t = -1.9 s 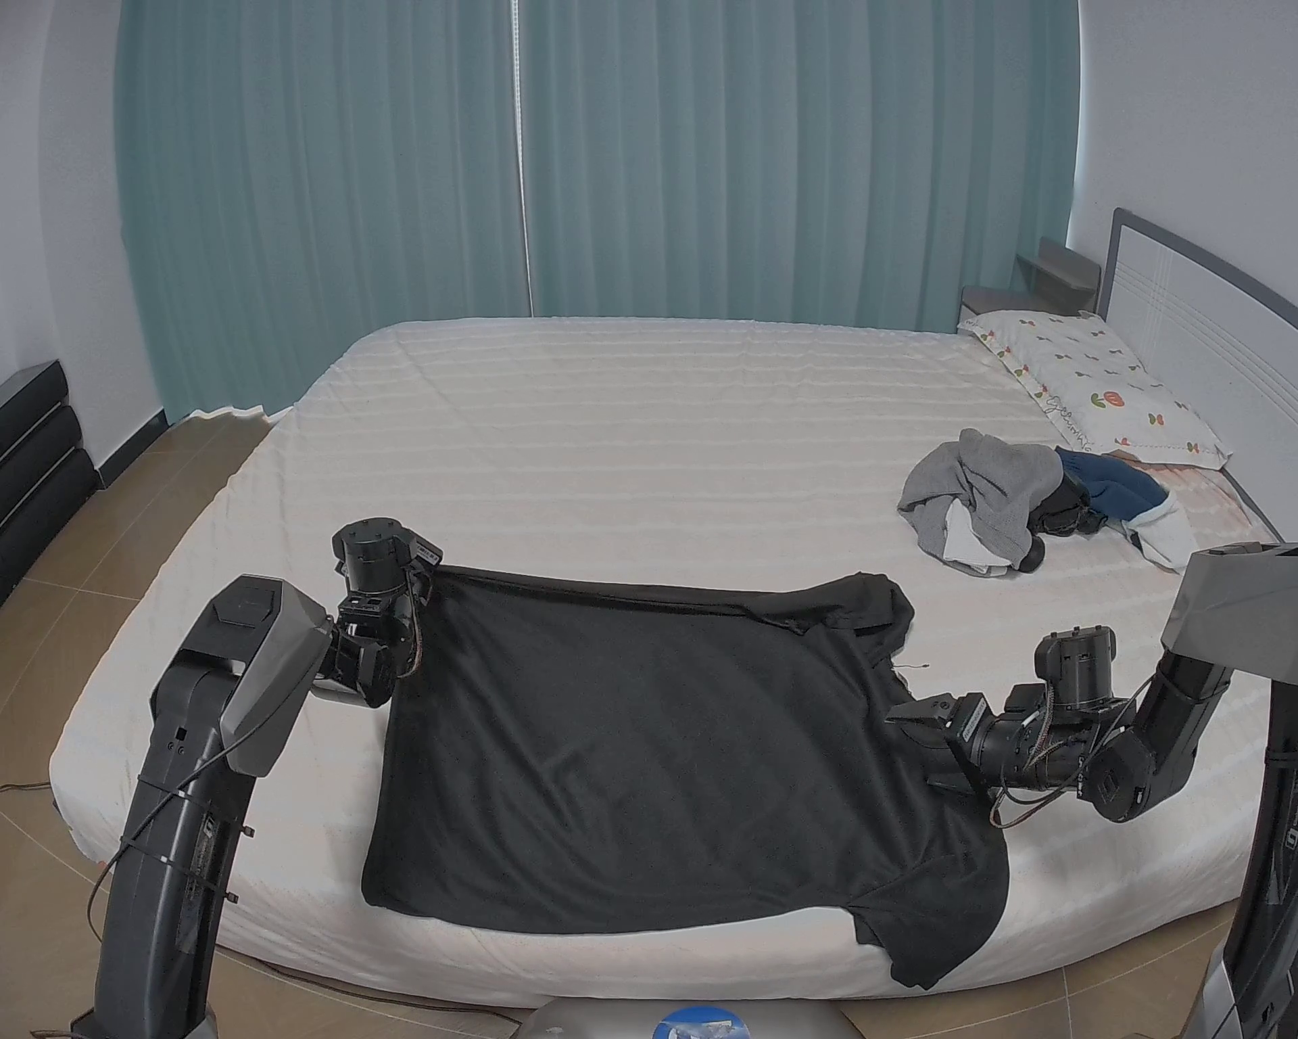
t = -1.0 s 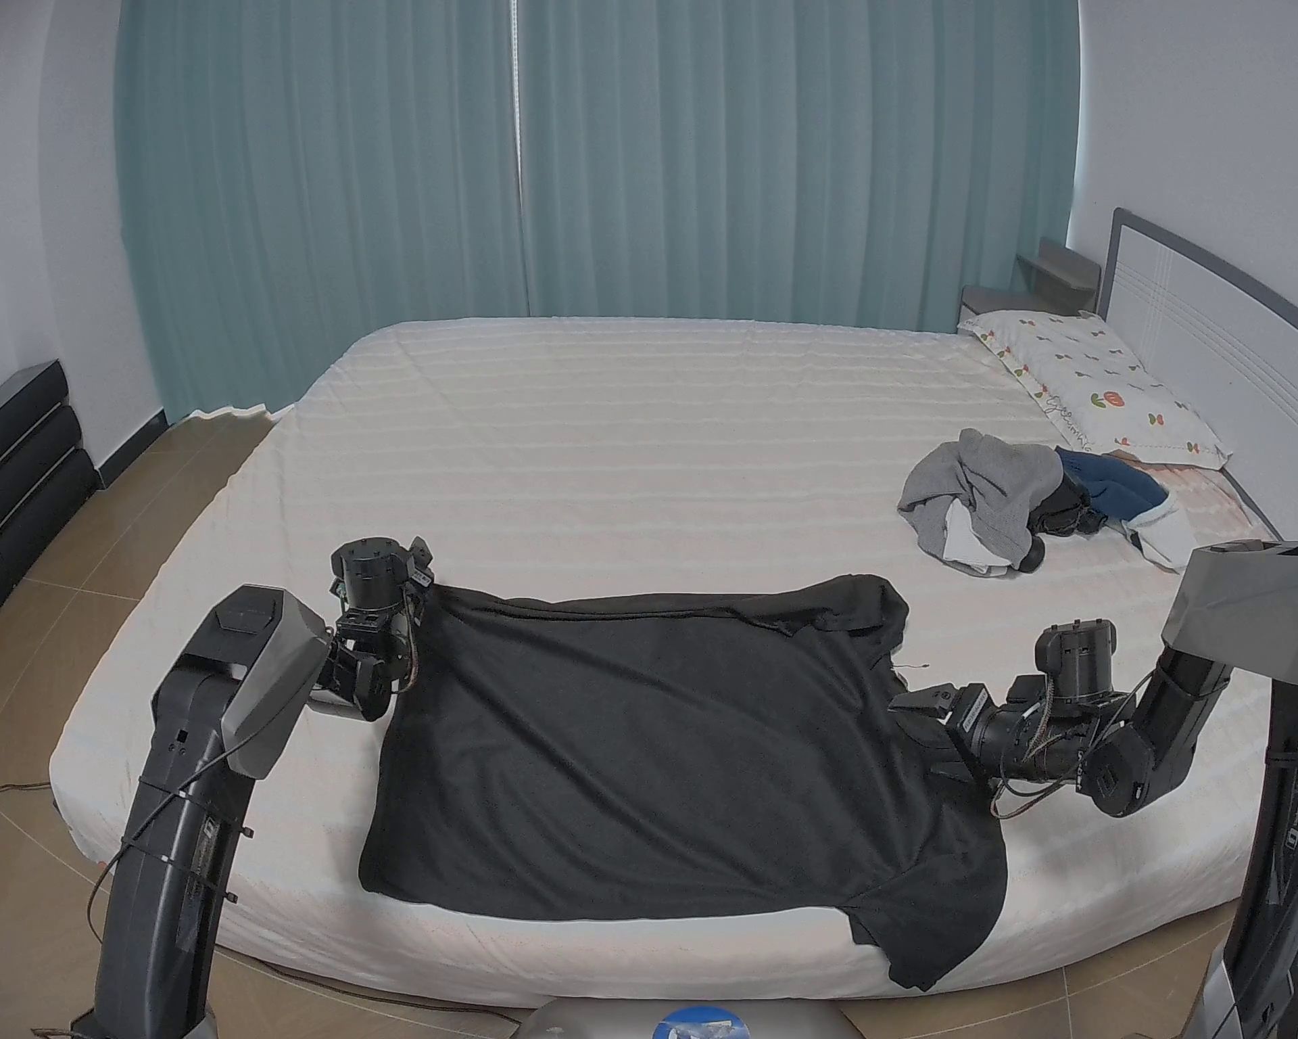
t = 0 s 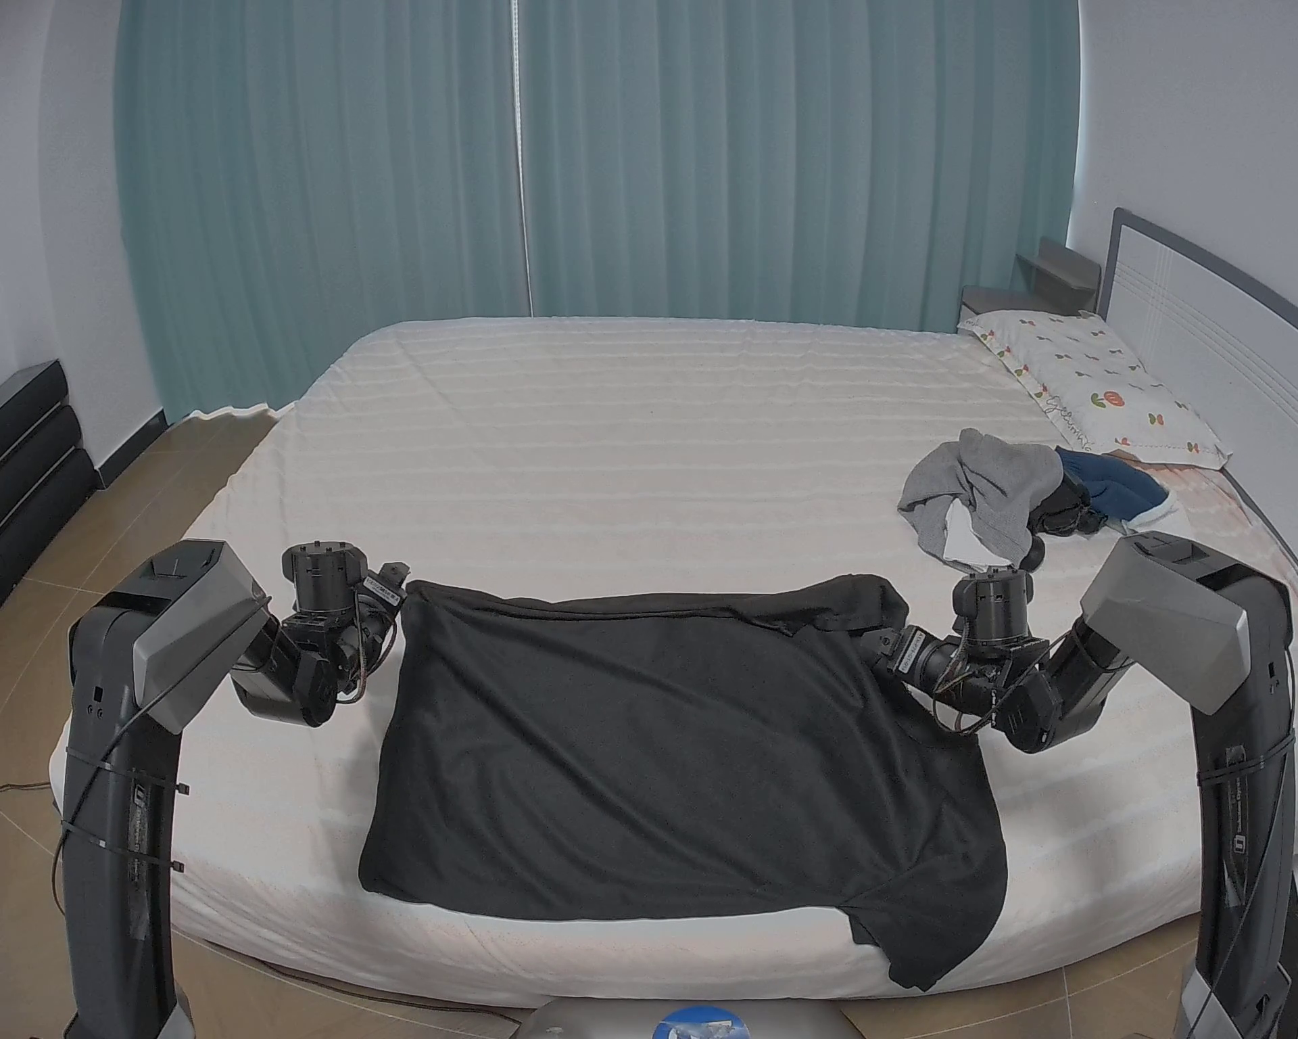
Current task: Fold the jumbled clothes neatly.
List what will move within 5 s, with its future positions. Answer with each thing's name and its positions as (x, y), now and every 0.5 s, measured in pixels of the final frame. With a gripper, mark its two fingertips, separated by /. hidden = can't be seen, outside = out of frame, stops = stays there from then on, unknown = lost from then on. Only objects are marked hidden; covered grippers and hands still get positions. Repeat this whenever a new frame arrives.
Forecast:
robot's left gripper: (370, 638)/(405, 572) (371, 639)/(406, 574) (371, 643)/(409, 579) (373, 651)/(412, 589) (373, 651)/(412, 589) (373, 654)/(412, 591) (372, 654)/(412, 591) (367, 645)/(406, 581) (347, 691)/(381, 622) (345, 700)/(379, 630) (344, 712)/(378, 642)
robot's right gripper: (872, 630)/(933, 667) (903, 660)/(909, 662) (927, 633)/(931, 634) (965, 633)/(969, 634) (978, 624)/(982, 625) (951, 635)/(997, 649) (924, 592)/(989, 620) (877, 543)/(933, 594) (858, 539)/(915, 588) (834, 569)/(888, 621) (818, 574)/(871, 625)

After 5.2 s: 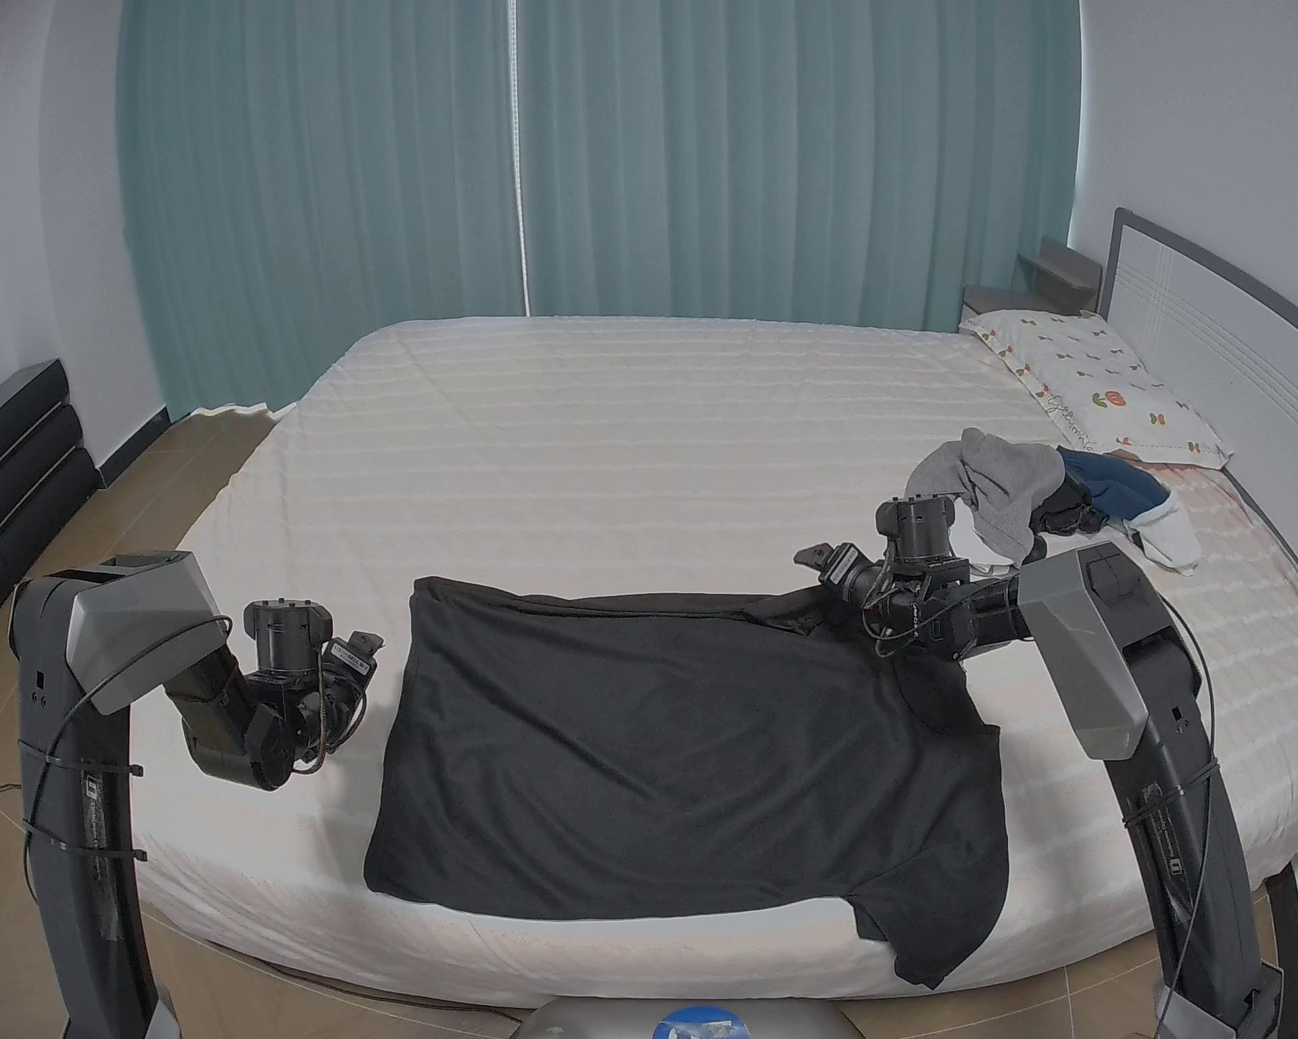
black T-shirt: (689, 755) (691, 754) (692, 753) (692, 753) (692, 753) (695, 752) (698, 751) (698, 751) (698, 751) (699, 713) (700, 694)
robot's left gripper: (343, 714)/(377, 644) (342, 715)/(377, 644) (343, 715)/(377, 645) (343, 716)/(377, 645) (343, 715)/(378, 646) (344, 716)/(379, 646) (344, 719)/(378, 649) (341, 711)/(375, 638) (353, 748)/(393, 675) (359, 842)/(407, 773) (371, 839)/(420, 772)
robot's right gripper: (806, 549)/(856, 599) (842, 480)/(888, 522) (867, 537)/(916, 575) (874, 555)/(923, 592) (909, 574)/(912, 576) (927, 567)/(930, 569) (913, 544)/(957, 580) (942, 576)/(992, 619) (977, 664)/(1024, 710) (993, 737)/(1031, 785) (984, 753)/(1023, 800)

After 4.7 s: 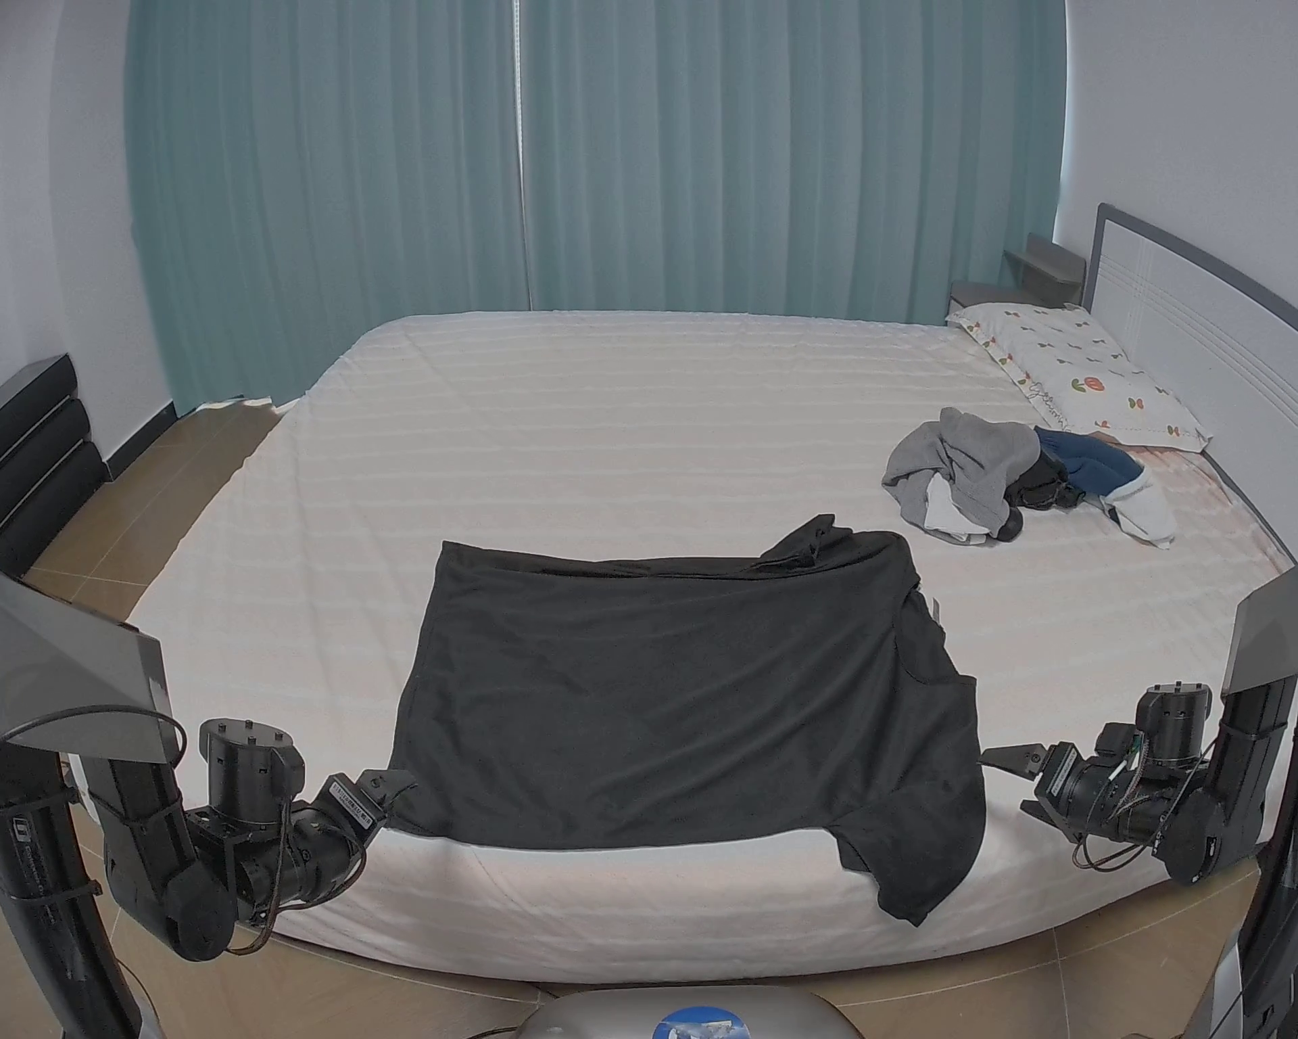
black T-shirt: (700, 698) (700, 691) (700, 685) (700, 678) stops
robot's left gripper: (362, 850)/(410, 782) (382, 831)/(435, 769) (395, 808)/(456, 754) (387, 792)/(445, 740) (396, 764)/(399, 761) (387, 756)/(389, 753) stops
robot's right gripper: (990, 747)/(1028, 795) (973, 758)/(1014, 803) (944, 738)/(988, 782) (938, 730)/(984, 774) (934, 727)/(986, 769) (918, 712)/(971, 747) (952, 685)/(956, 688) (941, 677)/(957, 689) (945, 685)/(989, 719) (931, 730)/(978, 754) (909, 750)/(959, 769)

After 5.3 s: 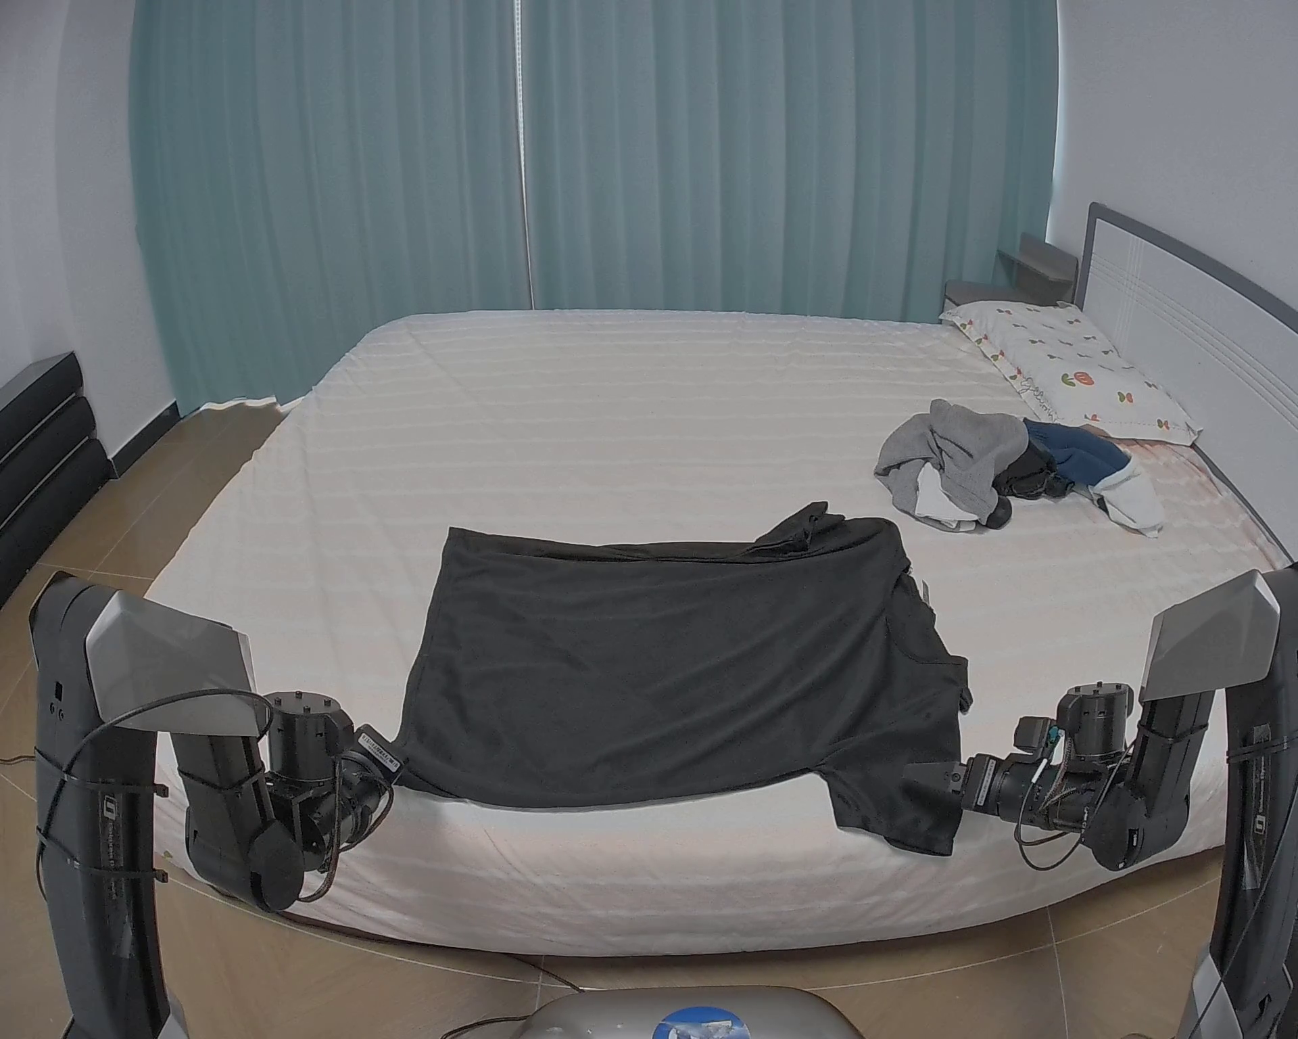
black T-shirt: (698, 672) (698, 672) (700, 676) (702, 686) (704, 706) (702, 720) (700, 733) (696, 741) (706, 710) (702, 692) (700, 689)
robot's left gripper: (387, 758)/(390, 755) (387, 758)/(390, 755) (385, 763)/(388, 760) (372, 802)/(375, 799) (363, 844)/(367, 843) (349, 867)/(353, 866) (331, 870)/(336, 870) (326, 887)/(331, 886) (329, 792)/(333, 790) (320, 736)/(324, 734) (323, 734)/(327, 732)
robot's right gripper: (910, 762)/(961, 777) (943, 770)/(948, 771) (960, 785)/(963, 786) (983, 816)/(986, 817) (997, 838)/(1000, 839) (1001, 854)/(1004, 854) (1006, 870)/(1009, 869) (1010, 863)/(1013, 863) (1013, 792)/(1016, 792) (1011, 737)/(1014, 737) (1012, 718)/(1015, 718)

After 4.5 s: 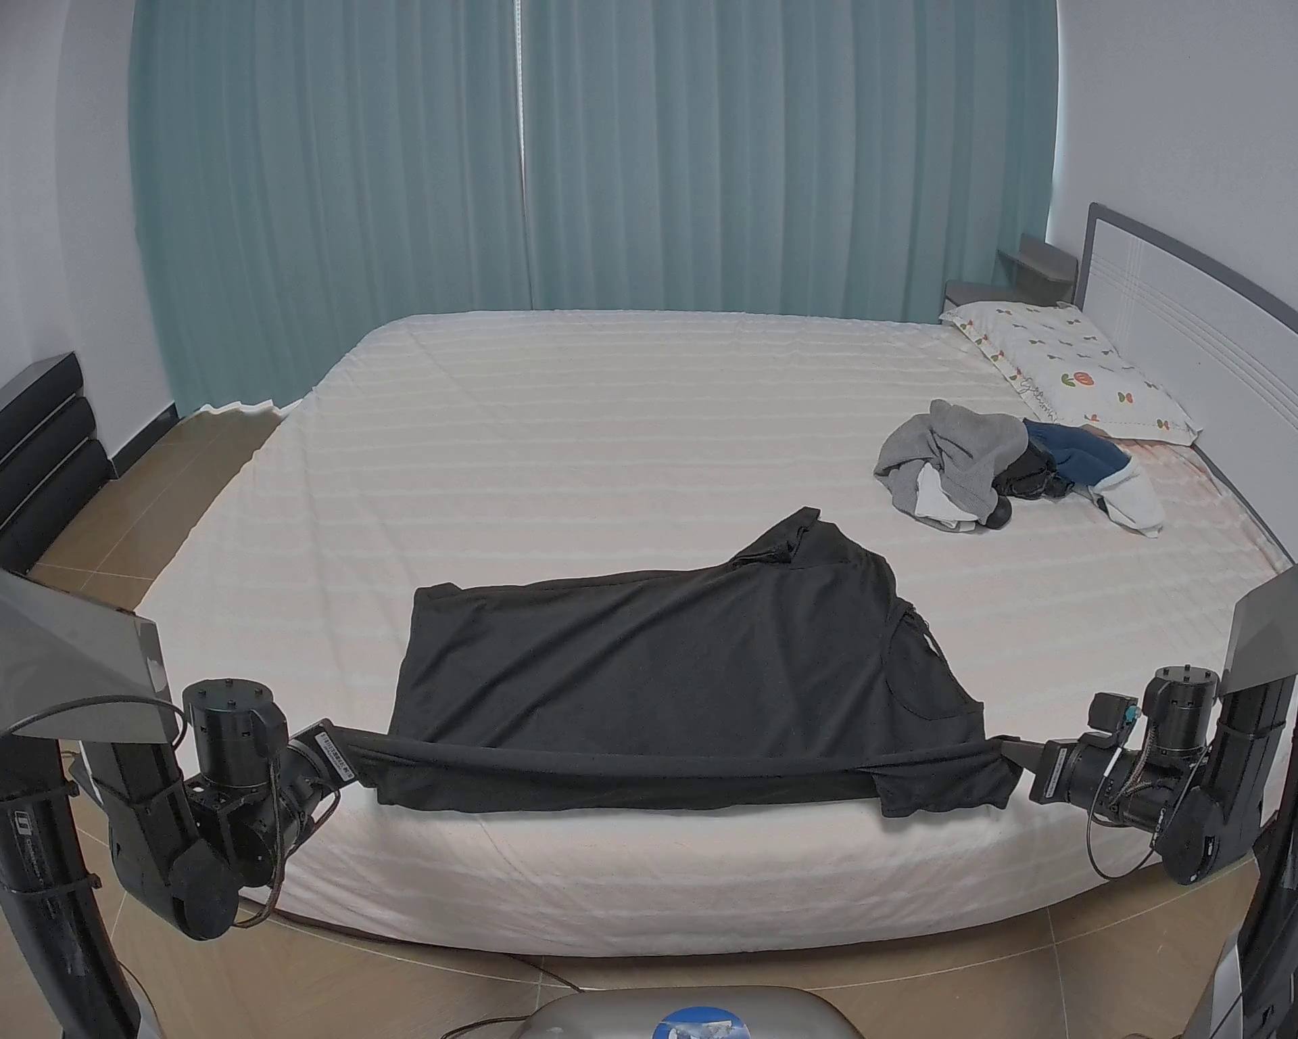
black T-shirt: (702, 692) (700, 689) (698, 687) (694, 686) (694, 686) (694, 686) (693, 691) (691, 708) (689, 722) stops
robot's left gripper: (320, 736)/(324, 734) (323, 734)/(327, 732) (338, 705)/(342, 702) (350, 694)/(353, 691) (360, 699)/(364, 696) (335, 717)/(394, 670) (314, 716)/(362, 657) (341, 723)/(389, 666) (367, 757)/(417, 700) (395, 755)/(450, 700) (391, 770)/(447, 716)
robot's right gripper: (1011, 737)/(1014, 737) (1012, 718)/(1015, 718) (989, 689)/(992, 689) (973, 678)/(977, 678) (956, 675)/(959, 676) (935, 661)/(986, 680) (978, 638)/(1011, 687) (977, 646)/(1009, 696) (974, 654)/(1007, 703) stops

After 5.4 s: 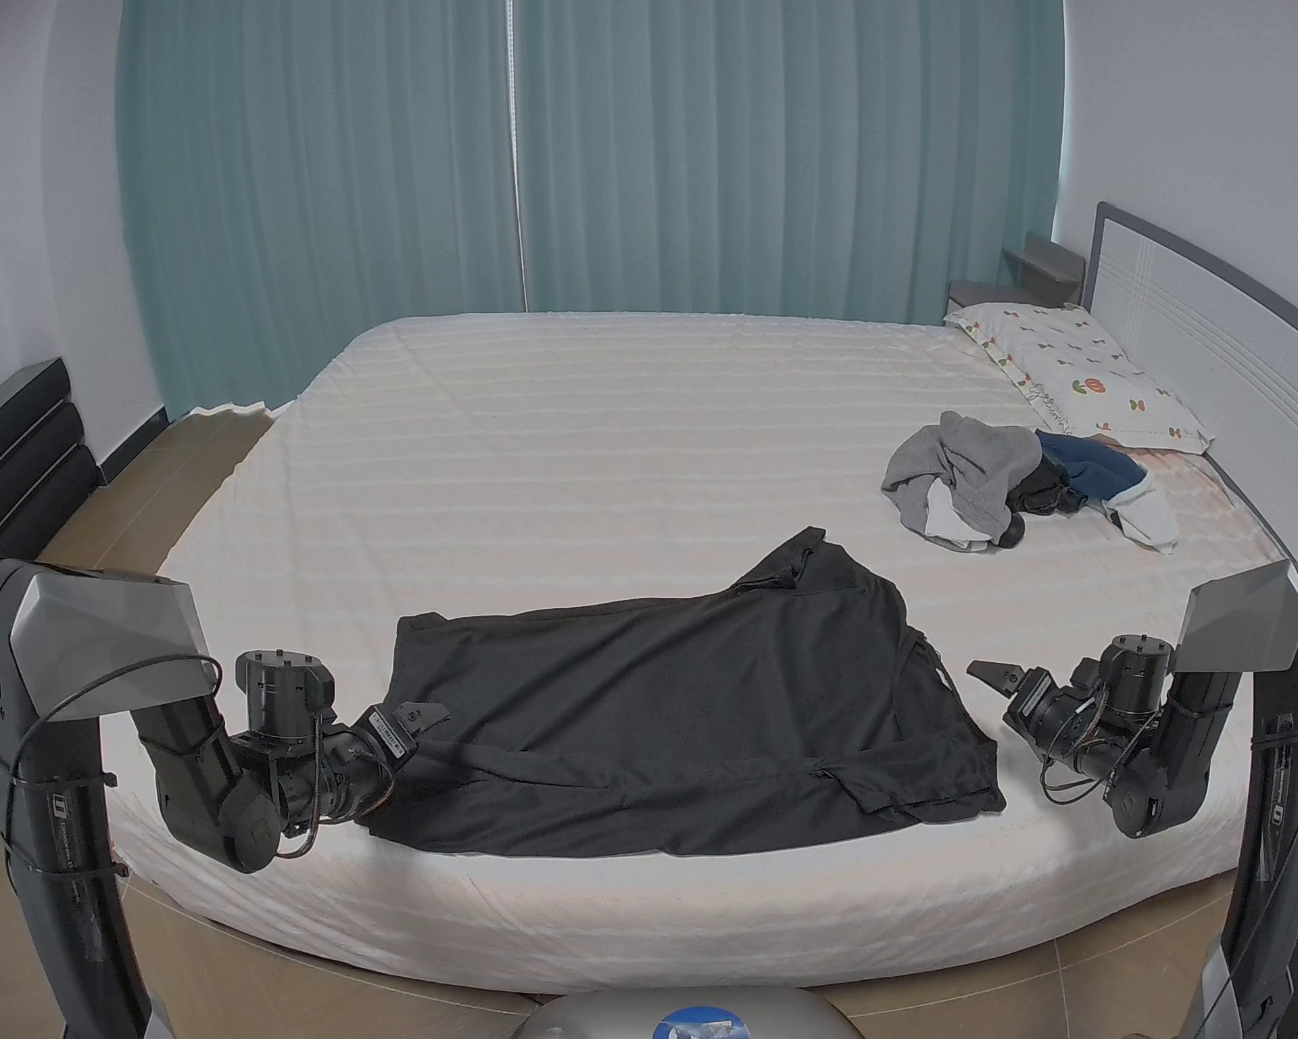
robot's left gripper: (388, 769)/(443, 715) (401, 751)/(415, 738) (387, 733)/(390, 730) (367, 729)/(371, 726) (359, 732)/(363, 728) (358, 736)/(361, 732) (357, 735)/(360, 731) (357, 735)/(360, 731) (354, 734)/(358, 730) (345, 738)/(348, 734) (318, 759)/(322, 756)
robot's right gripper: (975, 660)/(1009, 708) (975, 660)/(1010, 708) (976, 661)/(1011, 708) (981, 663)/(1018, 707) (961, 671)/(1006, 704) (933, 674)/(979, 698) (915, 691)/(962, 704) (915, 702)/(961, 713) (948, 713)/(950, 714) (976, 699)/(979, 699) (1018, 713)/(1020, 714)

